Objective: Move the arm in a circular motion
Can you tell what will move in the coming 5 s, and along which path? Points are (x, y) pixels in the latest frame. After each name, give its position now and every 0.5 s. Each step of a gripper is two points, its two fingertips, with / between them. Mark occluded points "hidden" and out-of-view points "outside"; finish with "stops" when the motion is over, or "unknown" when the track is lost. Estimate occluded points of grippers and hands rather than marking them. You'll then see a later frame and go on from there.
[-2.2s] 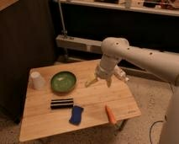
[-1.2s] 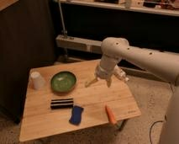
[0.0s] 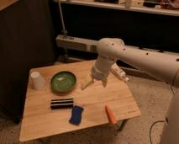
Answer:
robot's right gripper: (81, 89)/(99, 85) (63, 92)/(82, 83) (69, 81)/(86, 74) (84, 70)/(101, 65) (104, 68)/(122, 65) (121, 77)/(141, 76) (118, 93)/(138, 90) (90, 108)/(110, 101) (66, 101)/(84, 92) (62, 83)/(79, 76) (74, 71)/(90, 67)

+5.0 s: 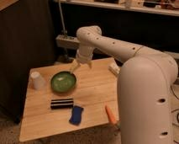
robot's right gripper: (74, 71)/(90, 67) (94, 68)/(110, 65) (108, 77)/(125, 74) (100, 91)/(119, 85) (71, 104)/(88, 92) (50, 98)/(67, 86) (56, 82)/(71, 74) (72, 71)/(87, 66) (94, 69)/(109, 67) (109, 78)/(127, 77) (107, 98)/(125, 91)

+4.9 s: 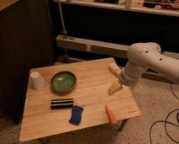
robot's right gripper: (110, 94)/(128, 89) (88, 105)/(105, 94) (61, 101)/(77, 88) (49, 85)/(66, 75) (62, 70)/(78, 64) (83, 64)/(100, 60) (102, 66)/(119, 64) (113, 78)/(132, 76) (101, 95)/(118, 88) (74, 99)/(89, 89) (49, 95)/(65, 83)

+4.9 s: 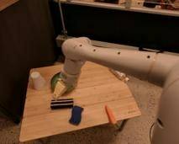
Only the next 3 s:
robot's right gripper: (53, 97)/(68, 85) (44, 84)/(59, 74) (55, 71)/(70, 65) (76, 66)/(91, 63) (95, 69)/(110, 68) (104, 82)/(119, 80) (92, 97)/(106, 91)

